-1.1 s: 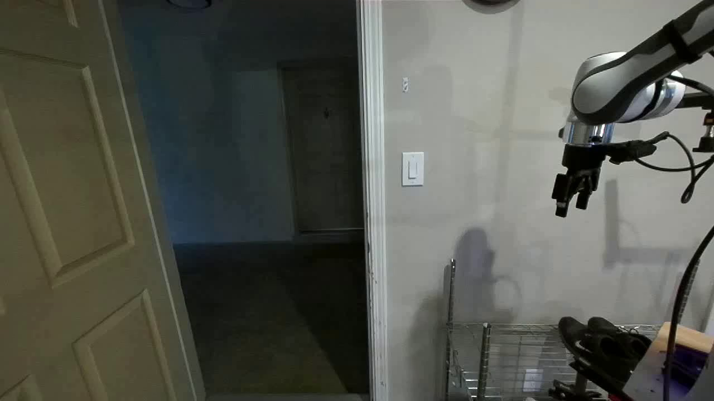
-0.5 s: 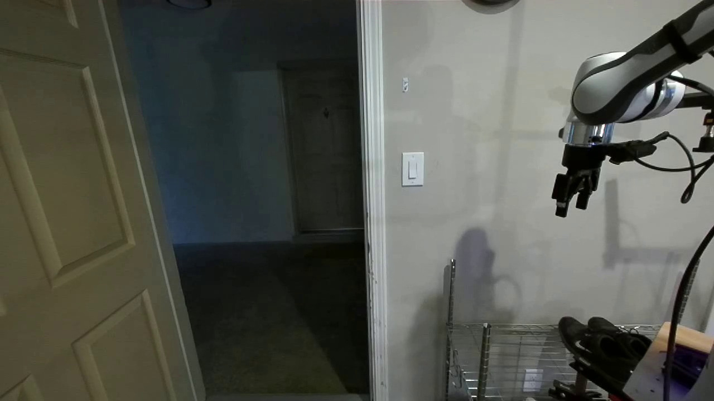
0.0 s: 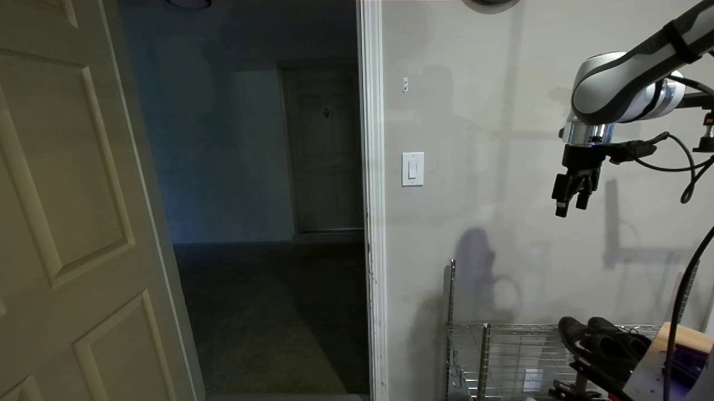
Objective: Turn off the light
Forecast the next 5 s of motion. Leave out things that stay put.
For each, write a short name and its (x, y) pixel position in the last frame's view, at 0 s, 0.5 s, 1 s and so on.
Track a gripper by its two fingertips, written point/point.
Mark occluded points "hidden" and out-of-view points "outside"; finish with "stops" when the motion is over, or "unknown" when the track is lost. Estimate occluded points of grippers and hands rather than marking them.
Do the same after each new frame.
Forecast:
gripper: (581, 209)/(562, 217) (550, 215)/(536, 222) (469, 228)/(465, 232) (445, 218)/(445, 218) (437, 199)/(436, 199) (427, 192)/(425, 193) (419, 182)/(418, 183) (421, 185)/(420, 185) (418, 178)/(417, 178) stops

